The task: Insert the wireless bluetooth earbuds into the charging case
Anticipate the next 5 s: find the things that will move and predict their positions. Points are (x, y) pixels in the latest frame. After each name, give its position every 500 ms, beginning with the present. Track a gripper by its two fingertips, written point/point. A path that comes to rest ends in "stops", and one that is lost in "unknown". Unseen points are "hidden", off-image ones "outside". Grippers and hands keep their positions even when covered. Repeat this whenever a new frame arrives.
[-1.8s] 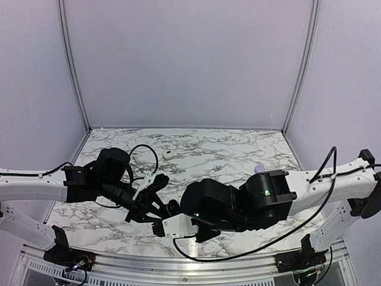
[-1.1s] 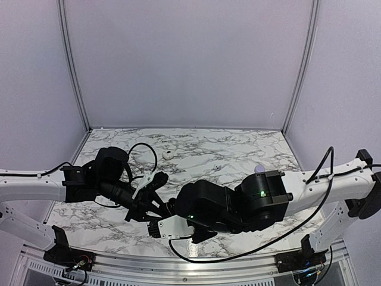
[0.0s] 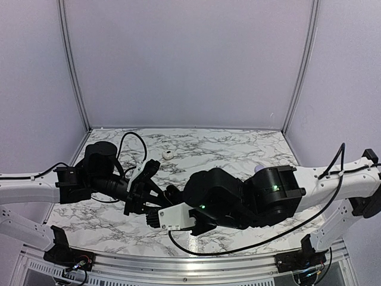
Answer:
black earbud charging case: (171, 195) (171, 195) (170, 198) (166, 192) (166, 192) (166, 191) (166, 191) (166, 190) stops
robot's left gripper: (170, 201)/(169, 208) (170, 201)/(169, 208) (167, 202)/(165, 209) (164, 196)/(162, 204) (164, 196)/(162, 204) (164, 195)/(162, 204) (164, 196)/(162, 204) (165, 195)/(163, 203) stops
robot's right gripper: (177, 212)/(175, 198) (174, 209)/(173, 195) (193, 188)/(197, 160) (187, 206)/(188, 171) (178, 210)/(178, 175) (173, 203)/(176, 168) (172, 202)/(175, 167) (171, 200)/(176, 165) (168, 198)/(173, 164) (168, 197)/(173, 164) (165, 196)/(170, 163)

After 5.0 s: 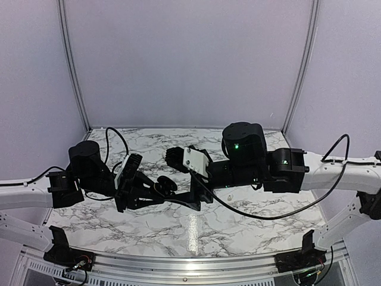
black earbud charging case: (166, 187) (166, 188) (166, 188) (166, 189) (162, 185) (158, 182) (157, 181) (157, 179) (157, 179) (157, 177) (157, 171)
robot's left gripper: (165, 193)/(163, 201) (165, 193)/(163, 201) (165, 192)/(163, 200) (165, 194)/(163, 202) (160, 189)/(158, 197) (158, 186)/(157, 194) (158, 186)/(157, 195) (158, 184)/(157, 193) (159, 185)/(157, 193) (158, 184)/(157, 192) (159, 175)/(159, 183)
robot's right gripper: (165, 196)/(170, 163) (163, 195)/(168, 162) (158, 192)/(164, 159) (150, 170)/(158, 135) (169, 170)/(174, 133) (171, 187)/(176, 154) (166, 190)/(171, 158) (165, 186)/(171, 157) (163, 192)/(168, 164) (169, 192)/(171, 164) (165, 187)/(165, 158)

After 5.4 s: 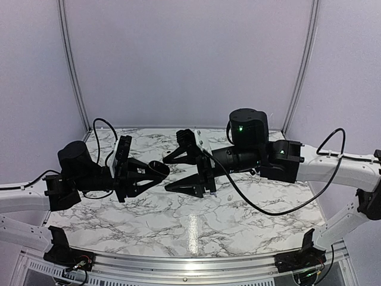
black earbud charging case: (158, 170) (140, 160) (122, 151) (120, 157) (123, 165) stops
white earbud charging case: (168, 155) (168, 155) (168, 155) (168, 155) (168, 155) (168, 155) (168, 155) (168, 155) hidden hidden (168, 174)
robot's left gripper: (160, 171)/(161, 178) (156, 157)/(158, 161) (124, 145)/(128, 143) (119, 162)/(123, 160) (125, 170)/(128, 167) (118, 170)/(127, 163) (113, 155)/(129, 150) (146, 152)/(159, 157) (158, 153)/(170, 162) (163, 154)/(170, 160) (163, 165)/(168, 172)
robot's right gripper: (166, 188)/(164, 162) (171, 181)/(170, 156) (191, 160)/(196, 139) (198, 156)/(205, 139) (199, 159)/(206, 142) (199, 159)/(206, 142) (208, 151)/(217, 136) (221, 143)/(230, 129) (221, 143)/(230, 129) (222, 142)/(232, 129) (220, 147)/(229, 135)

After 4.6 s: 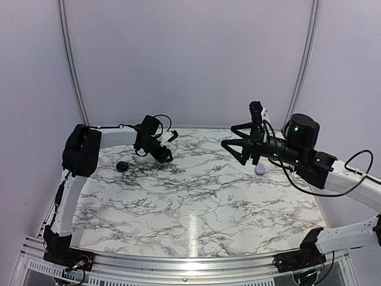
white earbud charging case: hidden (168, 174) (185, 187) hidden hidden hidden hidden (193, 199) (195, 173) (198, 153) (199, 153)
robot's left gripper: (163, 154)/(170, 161) (164, 169)/(169, 178) (183, 178)/(185, 194) (192, 188)/(191, 206) (192, 195)/(190, 213) (193, 197)/(190, 215) (193, 197)/(190, 215) (181, 173)/(186, 206) (161, 144)/(181, 166) (165, 135)/(186, 145) (176, 140)/(196, 146)
robot's right gripper: (223, 143)/(232, 129) (222, 150)/(231, 140) (216, 171)/(219, 167) (204, 188)/(204, 186) (196, 199)/(196, 197) (193, 202)/(193, 202) (193, 203)/(193, 203) (196, 192)/(196, 191) (202, 157)/(201, 157) (204, 147)/(203, 149) (204, 146)/(203, 149)

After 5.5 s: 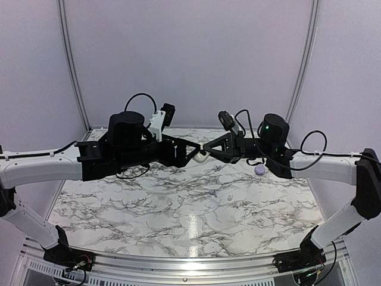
white earbud charging case: (200, 153) (201, 152) (202, 151) (200, 154) (198, 157) (199, 157) (199, 157) (199, 156) (198, 152) (201, 134) (198, 122)
robot's left gripper: (177, 141)/(198, 147) (167, 136)/(188, 140) (166, 141)/(181, 151) (191, 153)/(195, 160) (194, 157)/(195, 160) (194, 158)/(195, 161) (194, 158)/(195, 161) (191, 153)/(196, 159) (181, 142)/(187, 147) (170, 150)/(175, 159) (174, 132)/(179, 142)
robot's right gripper: (204, 147)/(203, 150) (207, 146)/(205, 147) (207, 146)/(206, 146) (202, 152)/(200, 151) (202, 153)/(201, 151) (202, 155)/(200, 152) (203, 157)/(201, 154) (203, 157)/(202, 155) (205, 154)/(203, 152) (207, 140)/(206, 138) (204, 123)/(202, 121)

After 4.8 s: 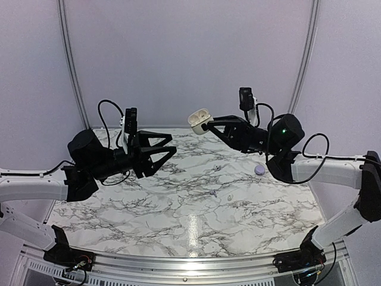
white earbud charging case: (201, 122) (194, 122) (193, 121) (193, 121) (193, 119) (192, 119) (193, 118) (193, 119) (182, 135) (169, 158) (162, 182)
robot's left gripper: (170, 137)/(175, 149) (180, 128)/(184, 137) (187, 128)/(190, 136) (189, 127)/(192, 134) (192, 125)/(195, 132) (192, 124)/(195, 130) (193, 122)/(195, 127) (193, 122)/(194, 126) (185, 136)/(186, 140) (163, 168)/(165, 174) (158, 188)/(160, 194)
robot's right gripper: (208, 124)/(206, 122) (201, 125)/(199, 123) (201, 124)/(199, 122) (201, 124)/(198, 122) (200, 123)/(198, 121) (200, 123)/(198, 121) (200, 123)/(198, 120) (200, 123)/(198, 120) (208, 127)/(204, 120) (213, 145)/(218, 134) (220, 183)/(229, 175)

